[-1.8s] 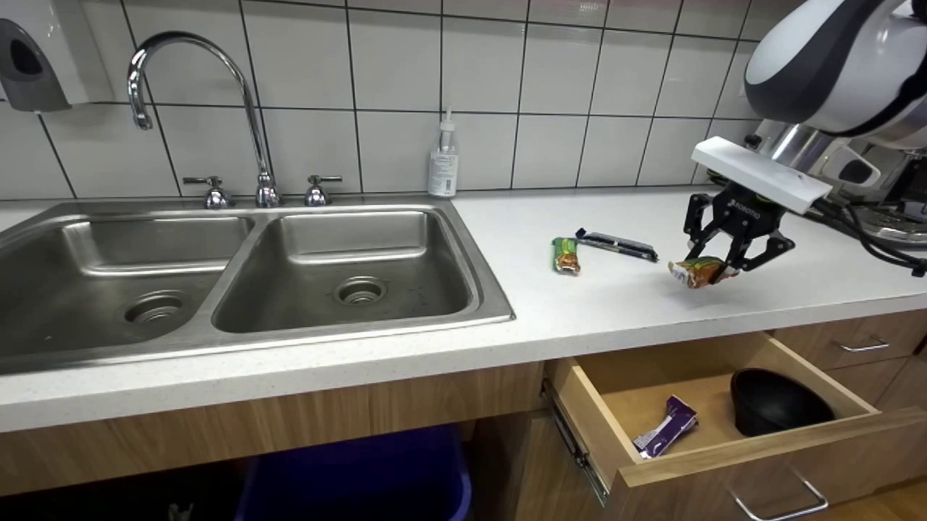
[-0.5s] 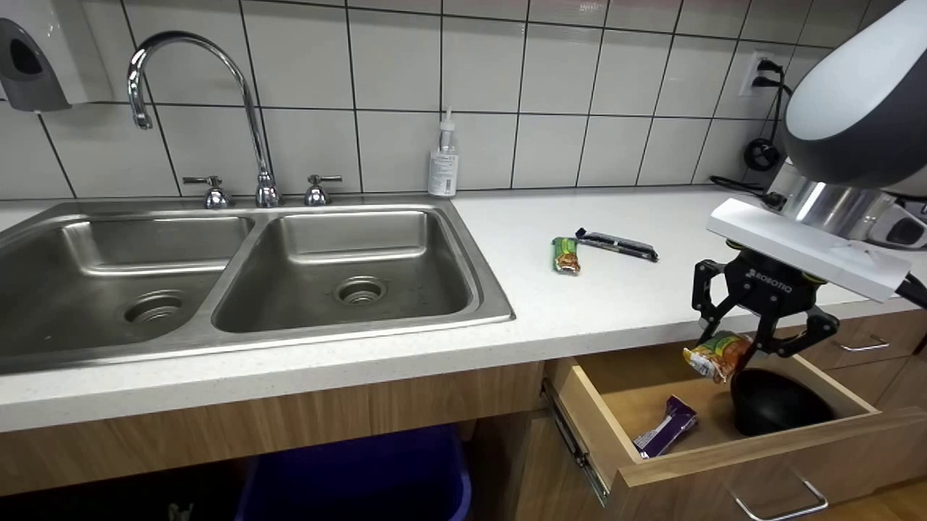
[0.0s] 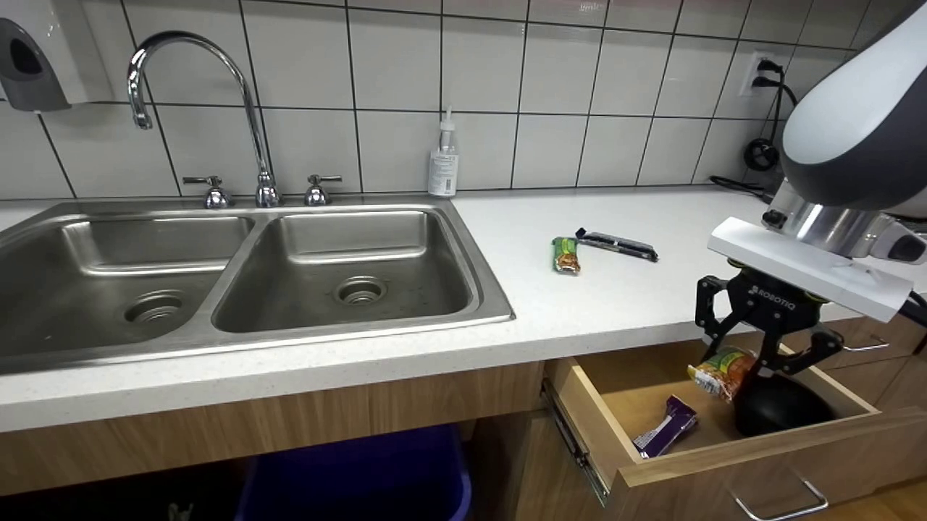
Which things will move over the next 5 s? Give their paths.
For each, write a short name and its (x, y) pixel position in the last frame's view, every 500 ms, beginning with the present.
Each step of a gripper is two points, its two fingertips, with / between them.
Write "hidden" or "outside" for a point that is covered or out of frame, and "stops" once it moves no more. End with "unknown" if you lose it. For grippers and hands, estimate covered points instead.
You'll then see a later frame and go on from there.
orange and green snack packet: (724, 373) (719, 388) (711, 407) (703, 425) (697, 439) stops
gripper: (742, 384)/(707, 364) (737, 398)/(704, 379) (731, 415)/(698, 396) (740, 422)/(687, 394) (748, 417)/(675, 379) (745, 397)/(672, 360) (745, 373)/(671, 339) (740, 343)/(667, 311) (721, 294)/(653, 267) (693, 262)/(632, 239) (660, 258)/(604, 239)

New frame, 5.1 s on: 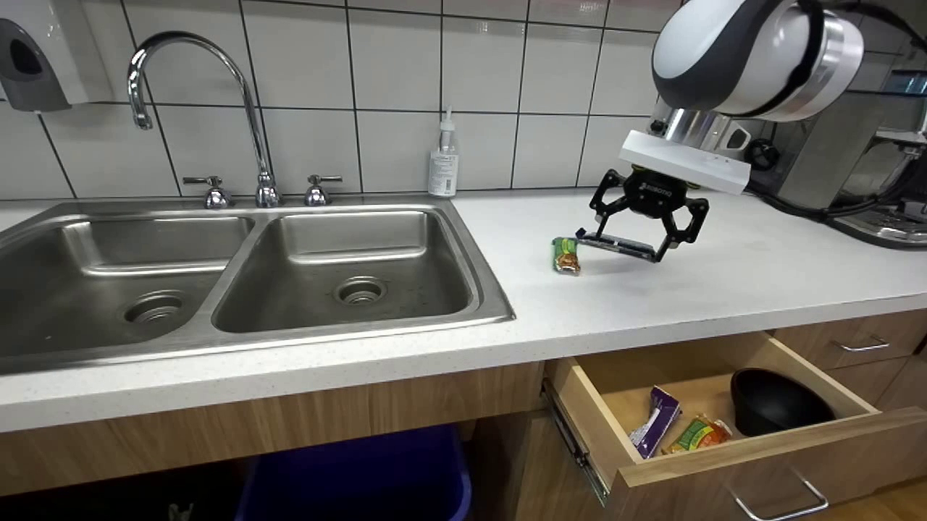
green granola bar packet: (565, 256) (565, 256) (565, 256) (565, 256) (565, 256) (564, 255) (562, 254) (562, 251) (570, 251) (582, 264) (600, 284)
gripper: (655, 258)/(600, 239) (626, 254)/(574, 237) (612, 254)/(562, 239) (597, 256)/(549, 242) (586, 257)/(539, 245) (581, 259)/(540, 249) (570, 257)/(552, 253) (569, 254)/(551, 250) (576, 253)/(557, 249) (589, 267)/(569, 262) (606, 286)/(584, 280)

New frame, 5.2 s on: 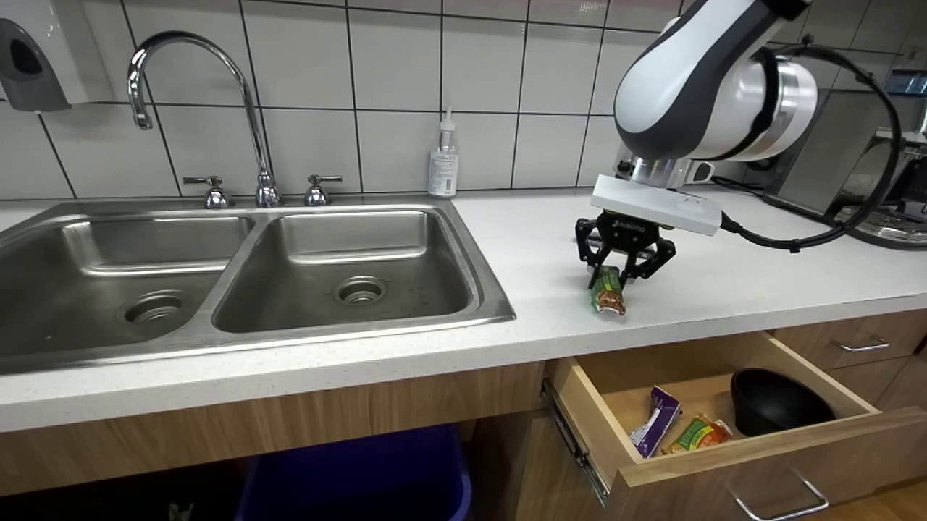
green granola bar packet: (608, 292) (638, 315) (672, 342) (703, 365) (726, 382) (719, 394) (712, 405) (701, 414) (687, 422) (673, 430) (671, 431)
gripper: (615, 293)/(592, 287) (645, 317)/(620, 310) (677, 340)/(649, 332) (710, 366)/(680, 356) (731, 379)/(699, 368) (728, 395)/(697, 384) (721, 404)/(690, 393) (729, 405)/(674, 386) (732, 389)/(658, 364) (721, 362)/(649, 335) (726, 335)/(654, 312)

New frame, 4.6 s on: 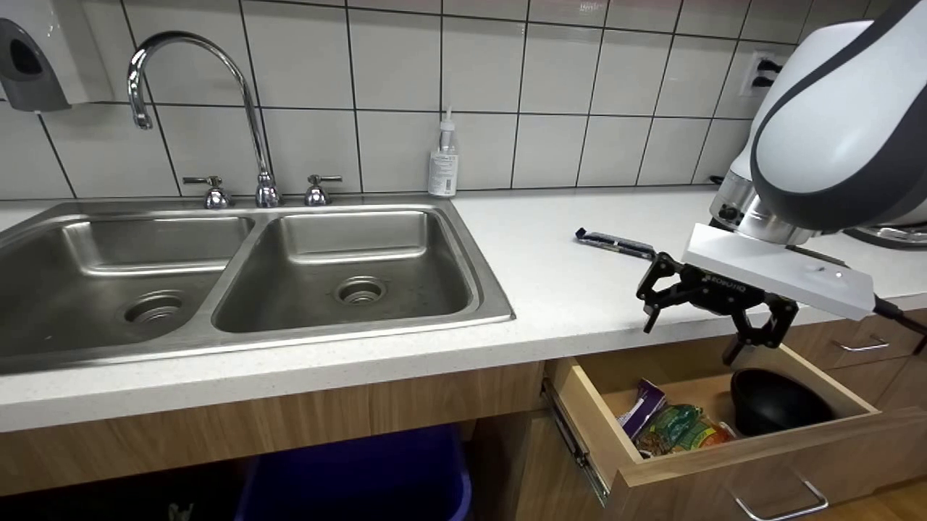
gripper: (721, 357)/(649, 331) (727, 328)/(656, 306) (743, 285)/(676, 274) (737, 250)/(677, 248) (719, 241)/(665, 241) (717, 243)/(664, 244) (713, 243)/(661, 246) (700, 236)/(651, 240) (684, 230)/(641, 237) (668, 231)/(632, 242) (657, 235)/(626, 248)

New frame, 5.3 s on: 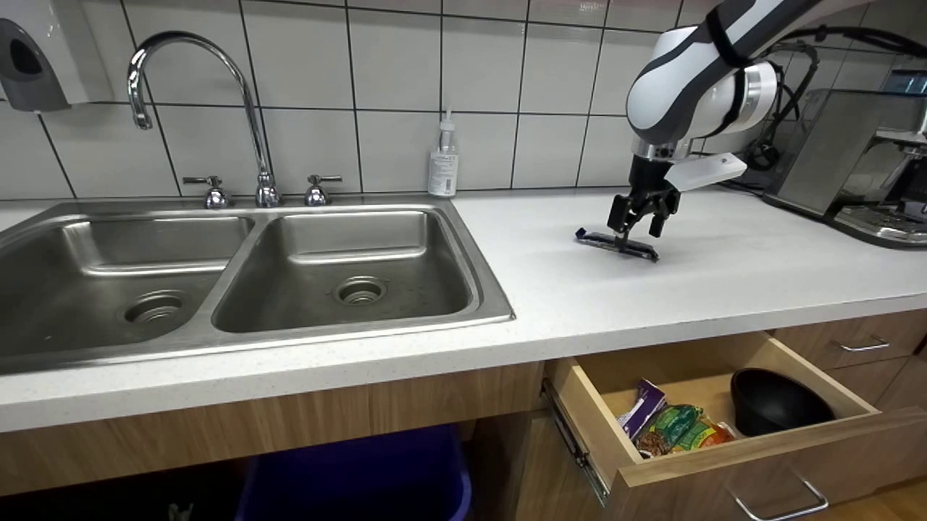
long dark blue snack bar: (617, 245) (617, 245) (617, 245) (617, 245) (616, 244) (615, 243) (615, 241) (619, 240) (629, 239) (643, 239) (657, 246)
gripper: (652, 236)/(622, 249) (644, 239)/(614, 252) (638, 241)/(609, 253) (627, 245)/(607, 253) (619, 244)/(611, 248) (619, 243)/(610, 247) (617, 243)/(609, 246) (620, 241)/(612, 245) (630, 241)/(621, 245) (645, 240)/(635, 244) (661, 246)/(649, 250)

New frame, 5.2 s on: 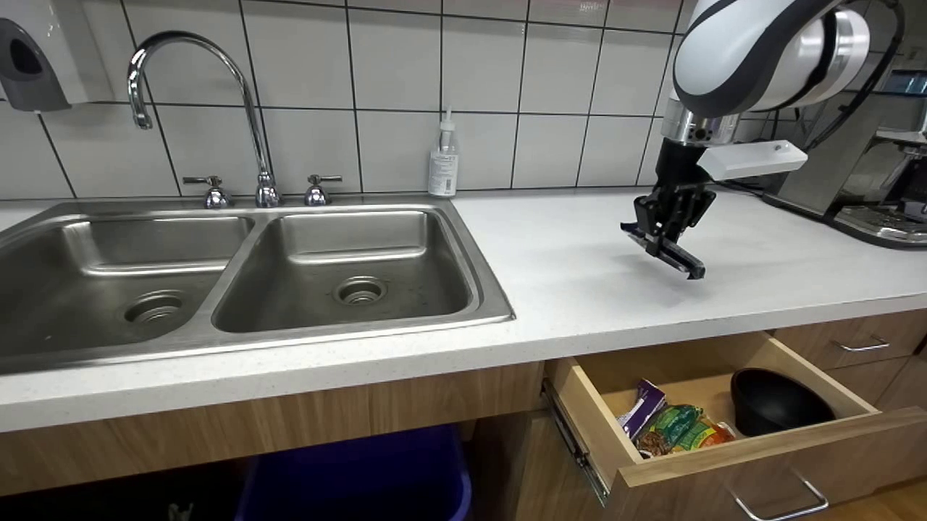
long dark blue snack bar: (663, 250) (672, 260) (680, 270) (688, 283) (696, 289) (703, 300) (714, 324) (720, 343) (724, 359) (724, 364) (728, 380)
gripper: (665, 251)/(653, 254) (673, 259)/(658, 261) (682, 272)/(665, 272) (688, 284)/(670, 282) (697, 285)/(677, 282) (706, 296)/(685, 292) (719, 322)/(696, 316) (726, 341)/(703, 334) (732, 354)/(708, 346) (732, 361)/(709, 352) (736, 377)/(712, 368)

